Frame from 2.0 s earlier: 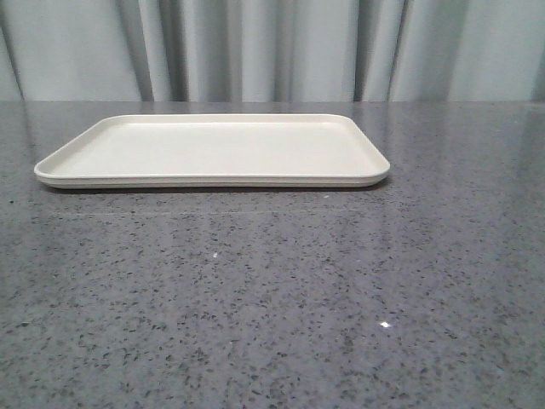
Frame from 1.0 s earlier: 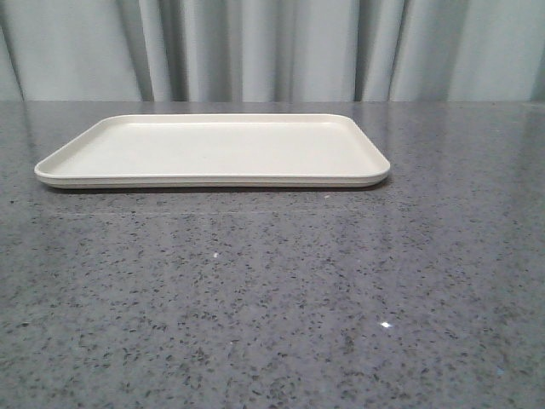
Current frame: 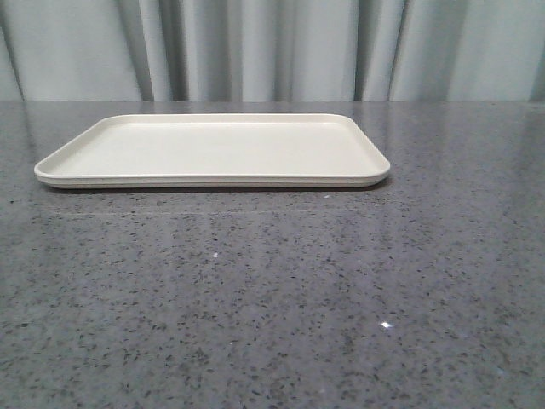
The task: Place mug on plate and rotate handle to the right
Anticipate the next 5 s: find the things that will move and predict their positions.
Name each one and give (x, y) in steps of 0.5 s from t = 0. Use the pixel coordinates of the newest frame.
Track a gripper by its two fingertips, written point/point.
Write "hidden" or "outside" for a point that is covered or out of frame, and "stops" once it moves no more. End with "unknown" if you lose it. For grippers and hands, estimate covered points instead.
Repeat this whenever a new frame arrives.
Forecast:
white smiley mug with black handle: hidden hidden hidden hidden hidden hidden hidden hidden (77, 41) (216, 92) (216, 112)
left gripper: outside outside outside outside outside outside outside outside outside (164, 69)/(178, 66) (166, 89)/(180, 86)

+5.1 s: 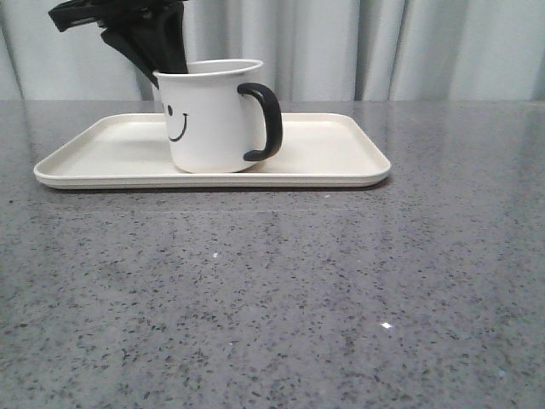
left gripper: (166, 93)/(181, 90) (155, 95)/(192, 88) (146, 46)/(193, 38) outside outside outside outside outside outside outside outside
right gripper: outside outside outside outside outside outside outside outside (248, 26)/(330, 30) (221, 69)/(299, 72) (235, 87)/(278, 88)

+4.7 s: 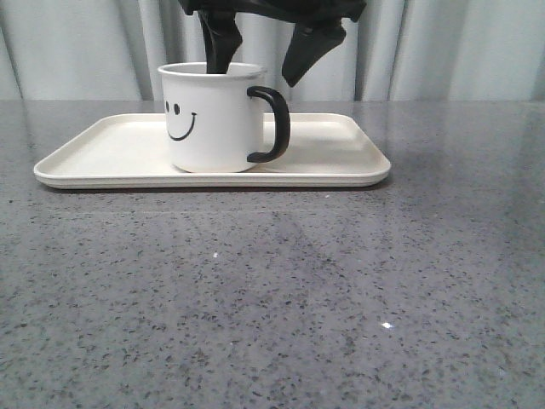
white smiley mug with black handle: (220, 118) (220, 118) (219, 104) (217, 95) (215, 86) (215, 84) (217, 92) (227, 113) (230, 117) stops
right gripper: (215, 83)/(291, 86) (249, 89)/(268, 89) (246, 74)/(262, 72) (233, 65)/(249, 62) (220, 56)/(236, 51) (213, 54)/(229, 49) (215, 64)/(231, 58) (224, 87)/(240, 81) (228, 92)/(245, 85) (228, 94)/(248, 85) outside

